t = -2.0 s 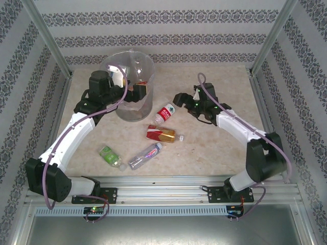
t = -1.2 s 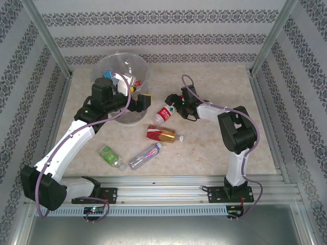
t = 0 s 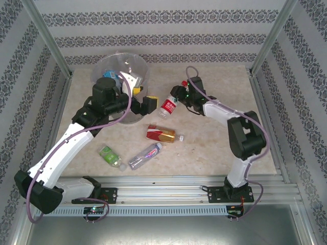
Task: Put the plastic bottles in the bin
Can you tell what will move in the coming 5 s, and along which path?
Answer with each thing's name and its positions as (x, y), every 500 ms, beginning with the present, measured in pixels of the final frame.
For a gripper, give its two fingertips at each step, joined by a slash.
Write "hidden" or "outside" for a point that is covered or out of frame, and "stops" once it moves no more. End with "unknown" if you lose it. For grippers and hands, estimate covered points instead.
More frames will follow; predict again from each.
clear bottle with red label and red cap: (172, 101) (184, 93) (186, 98) (187, 101) (185, 96) (168, 72) (138, 51) (136, 57) (140, 66) (137, 67) (133, 68)
robot's left gripper: (143, 88)/(158, 99) (162, 97)/(174, 108) (178, 101)/(188, 109) (183, 104)/(188, 108) (184, 102)/(188, 106) (164, 73)/(170, 77) (131, 54)/(140, 57) (129, 62)/(139, 64) (127, 65)/(142, 67) (123, 65)/(139, 67) (122, 67)/(138, 67)
robot's right gripper: (173, 92)/(180, 97) (182, 84)/(190, 86) (182, 91)/(191, 91) (183, 93)/(192, 94) (184, 95)/(197, 94) (189, 98)/(201, 96) (188, 100)/(200, 98) (187, 100)/(200, 99) (187, 101)/(200, 99) (181, 109)/(193, 107) (172, 120)/(186, 118)

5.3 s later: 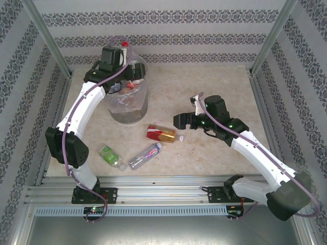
amber bottle with red and gold label: (163, 135) (163, 135) (164, 135) (164, 135) (164, 136) (166, 134) (169, 132) (172, 129) (180, 110) (183, 103) (185, 100)
robot's left gripper: (124, 71)/(142, 70) (127, 76)/(144, 74) (126, 74)/(143, 75) (131, 89)/(143, 97) (134, 95)/(145, 104) (142, 97)/(151, 106) (148, 99)/(157, 109) (151, 100)/(161, 110) (163, 100)/(173, 109) (174, 104)/(186, 114) (182, 103)/(192, 111)
robot's right gripper: (173, 120)/(187, 117) (173, 120)/(187, 118) (163, 132)/(177, 126) (154, 135)/(167, 125) (151, 138)/(163, 126) (158, 130)/(170, 121) (156, 132)/(169, 126) (164, 126)/(174, 123) (172, 103)/(181, 103) (175, 94)/(184, 93) (176, 92)/(185, 92)

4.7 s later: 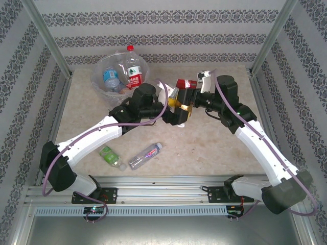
amber bottle with red and gold label: (184, 101) (185, 99) (183, 96) (158, 80) (132, 64) (116, 60) (108, 64) (110, 69) (114, 72) (117, 74) (117, 77)
robot's left gripper: (178, 103)/(189, 113) (183, 103)/(192, 110) (182, 101)/(191, 107) (166, 84)/(176, 90) (127, 62)/(139, 65) (113, 63)/(126, 65) (103, 67)/(116, 68) (106, 76)/(118, 77) (103, 75)/(121, 77) (101, 63)/(120, 64) (110, 67)/(121, 68)
robot's right gripper: (176, 93)/(185, 93) (177, 91)/(186, 91) (180, 90)/(191, 92) (188, 90)/(196, 92) (187, 95)/(196, 96) (187, 97)/(196, 98) (186, 97)/(196, 98) (186, 97)/(196, 98) (186, 97)/(196, 98) stops

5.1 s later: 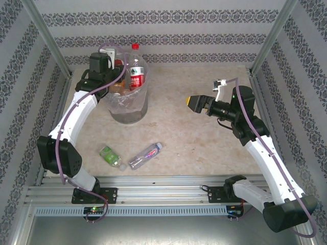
clear bottle with purple label: (145, 156) (145, 156) (145, 156) (145, 156) (145, 156) (145, 156) (145, 157) (146, 158) (154, 147) (157, 121) (132, 76)
robot's left gripper: (110, 68)/(121, 69) (110, 68)/(122, 69) (107, 68)/(126, 70) (113, 85)/(131, 92) (140, 121)/(153, 131) (148, 139)/(159, 149) (148, 146)/(158, 156) (147, 151)/(156, 159) (155, 146)/(161, 152) (164, 114)/(170, 119) (129, 63)/(138, 65)
robot's right gripper: (186, 99)/(196, 101) (186, 100)/(196, 102) (182, 104)/(193, 106) (176, 114)/(188, 114) (177, 118)/(189, 118) (179, 120)/(191, 119) (179, 120)/(192, 120) (180, 119)/(193, 119) (181, 119)/(194, 119) (183, 114)/(193, 111) (181, 112)/(190, 107)

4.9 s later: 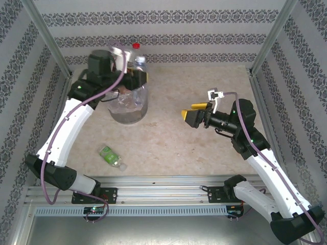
clear bottle with purple label: (139, 82) (102, 55) (102, 59) (102, 63) (102, 67) (102, 68) (103, 70) (104, 73) stops
robot's left gripper: (139, 73)/(147, 76) (96, 46)/(107, 46) (95, 51)/(106, 51) (97, 56)/(108, 56) (98, 63)/(111, 63) (95, 59)/(113, 58) (100, 65)/(110, 64) (94, 63)/(110, 62) (84, 99)/(105, 94) (85, 141)/(104, 132) (98, 161)/(113, 148)
robot's right gripper: (182, 112)/(191, 107) (181, 112)/(190, 107) (181, 111)/(190, 107) (180, 112)/(190, 108) (180, 112)/(190, 108) (180, 112)/(190, 108) (180, 112)/(190, 108) (180, 112)/(190, 108) (180, 114)/(190, 109) (179, 115)/(189, 111) (179, 118)/(189, 114)

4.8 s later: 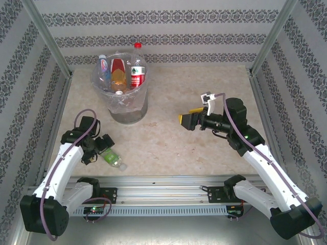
small bottle with green label: (112, 157) (109, 151) (105, 144) (102, 137) (78, 105) (88, 65) (134, 55) hidden hidden hidden hidden
robot's left gripper: (93, 157)/(110, 146) (101, 157)/(115, 145) (104, 153)/(113, 146) (92, 131)/(101, 124) (62, 93)/(74, 87) (71, 49)/(84, 45) (125, 39)/(138, 39) (131, 52)/(143, 54) (122, 62)/(135, 61) (123, 69)/(135, 68) (120, 70)/(137, 68)
robot's right gripper: (179, 117)/(189, 112) (179, 118)/(189, 114) (178, 118)/(189, 114) (178, 118)/(189, 114) (180, 117)/(191, 113) (181, 117)/(193, 113) stops

